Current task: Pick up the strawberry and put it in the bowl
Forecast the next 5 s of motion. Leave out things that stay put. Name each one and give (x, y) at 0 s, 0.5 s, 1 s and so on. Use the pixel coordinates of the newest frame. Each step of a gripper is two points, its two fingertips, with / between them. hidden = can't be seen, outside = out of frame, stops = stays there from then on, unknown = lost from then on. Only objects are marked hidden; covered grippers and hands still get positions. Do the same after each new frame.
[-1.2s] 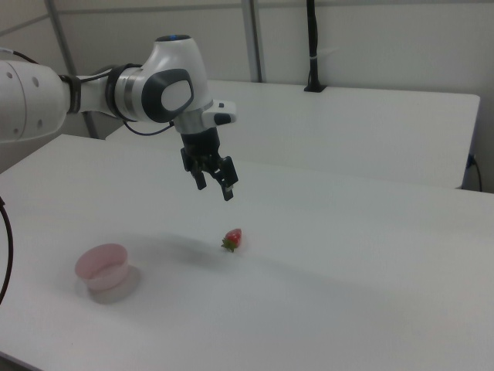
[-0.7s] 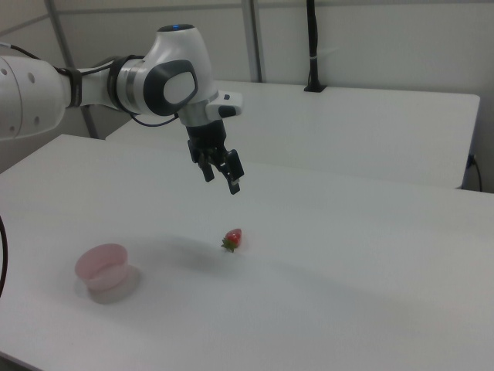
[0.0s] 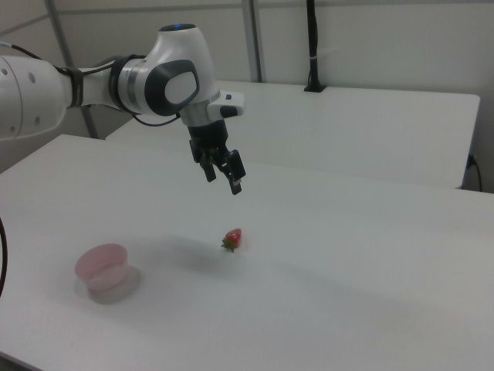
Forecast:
gripper: (237, 192)/(214, 181) (238, 192)/(215, 181) (239, 191)/(216, 180) (241, 191)/(217, 179) (242, 190)/(218, 178) (243, 189)/(220, 177) (243, 184)/(219, 172) (240, 183)/(212, 173) (239, 183)/(208, 176) (239, 217)/(208, 213) (247, 236)/(220, 236)

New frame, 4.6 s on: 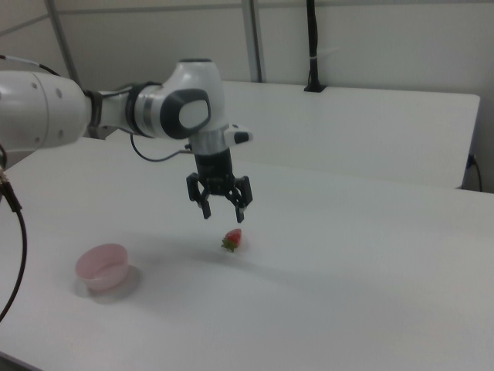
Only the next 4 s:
red strawberry: (232, 240) (231, 239) (230, 239) (210, 232) (176, 219) (147, 221) (126, 242) (105, 263) (106, 267)
gripper: (241, 221)/(210, 218) (246, 237)/(219, 237) (244, 240)/(223, 239) (242, 236)/(228, 236) (212, 219)/(199, 218) (141, 223)/(126, 222) (117, 246)/(99, 244) (123, 225)/(91, 222) (154, 160)/(123, 156)

